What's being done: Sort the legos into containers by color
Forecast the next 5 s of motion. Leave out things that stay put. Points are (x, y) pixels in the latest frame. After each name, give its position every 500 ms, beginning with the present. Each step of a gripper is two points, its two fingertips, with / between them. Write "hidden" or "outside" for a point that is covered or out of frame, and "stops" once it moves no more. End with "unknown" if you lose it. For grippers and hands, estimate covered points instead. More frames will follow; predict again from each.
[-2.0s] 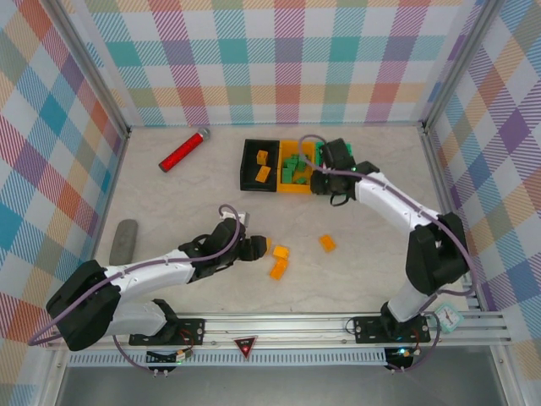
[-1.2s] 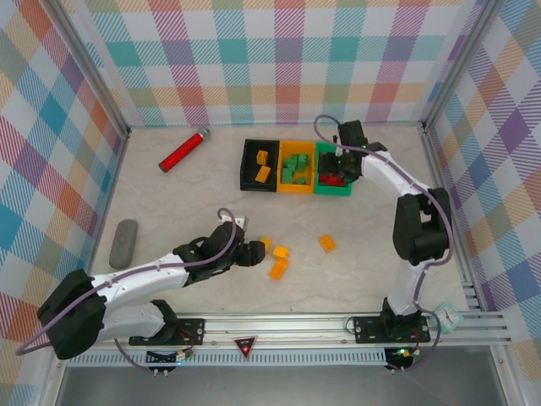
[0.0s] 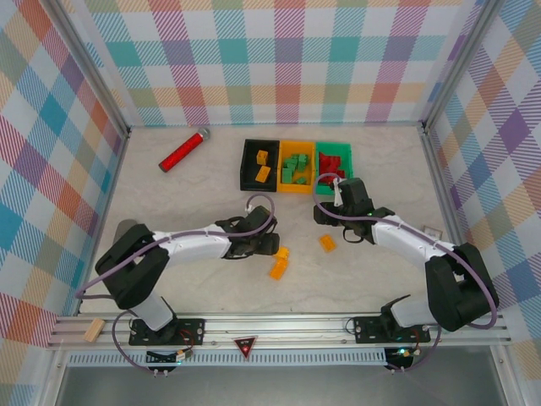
robot's left gripper: (255, 242)/(273, 244) (258, 241)/(265, 242) (250, 202)/(258, 202) (247, 163)/(268, 162) (257, 200)/(278, 202) (268, 247)/(286, 255) (270, 251)/(288, 260) (274, 249)/(287, 255) (274, 227)/(285, 231) (265, 174)/(275, 175) (251, 165)/(269, 160)

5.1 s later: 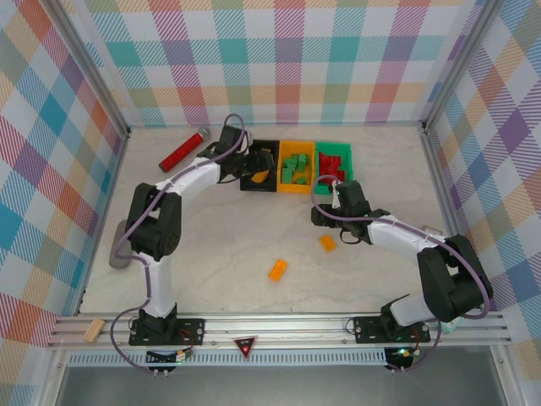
long yellow lego brick: (278, 269) (278, 269) (278, 269) (278, 269) (278, 269) hidden hidden (276, 225) hidden (256, 175) (256, 175)
robot's left gripper: (252, 168)/(270, 163) (263, 209)/(282, 211) (267, 255)/(285, 264) (269, 271)/(284, 280) (271, 271)/(281, 277) (271, 270)/(281, 275) (273, 261)/(281, 264) (268, 214)/(276, 215) (259, 169)/(267, 169) (244, 180)/(267, 181) (235, 207)/(256, 207)
robot's right gripper: (314, 214)/(330, 214) (313, 216)/(329, 216) (313, 217)/(329, 217) (312, 217)/(328, 217) (312, 217)/(328, 217) (312, 217)/(328, 217) (312, 217)/(328, 217) (311, 217)/(327, 217) (311, 217)/(327, 217) (311, 217)/(327, 217) (309, 224)/(324, 224)

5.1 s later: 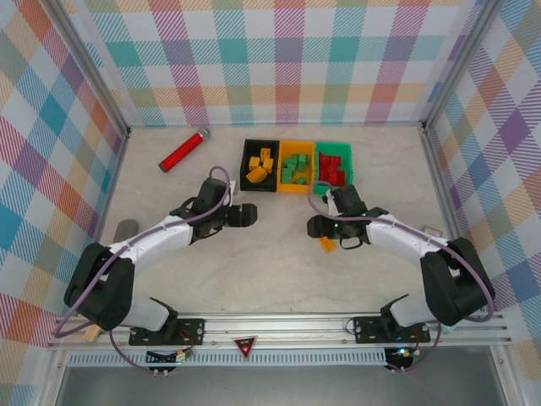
yellow lego brick: (327, 243) (327, 243) hidden hidden hidden hidden (255, 160) stops
robot's left gripper: (232, 212)/(253, 213) (231, 216)/(252, 217) (228, 219)/(249, 221) (227, 219)/(248, 221) (223, 219)/(244, 219) (223, 219)/(243, 219) (222, 219)/(243, 219) (208, 217)/(230, 216) (157, 217)/(188, 205) (140, 221)/(170, 206) (144, 221)/(174, 210)
robot's right gripper: (310, 230)/(326, 230) (322, 247)/(339, 247) (317, 247)/(327, 246) (302, 226)/(310, 225) (260, 183)/(268, 182) (246, 168)/(262, 164) (260, 195)/(276, 190) (304, 202)/(325, 197) (349, 196)/(382, 198) (372, 193)/(404, 200) (366, 198)/(396, 201)

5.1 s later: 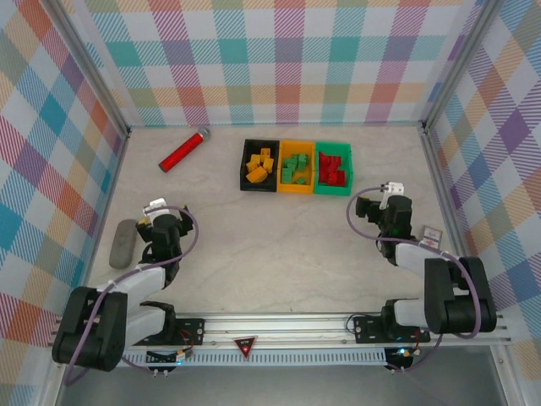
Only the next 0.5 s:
robot's left gripper: (147, 219)/(177, 209) (167, 210)/(196, 206)

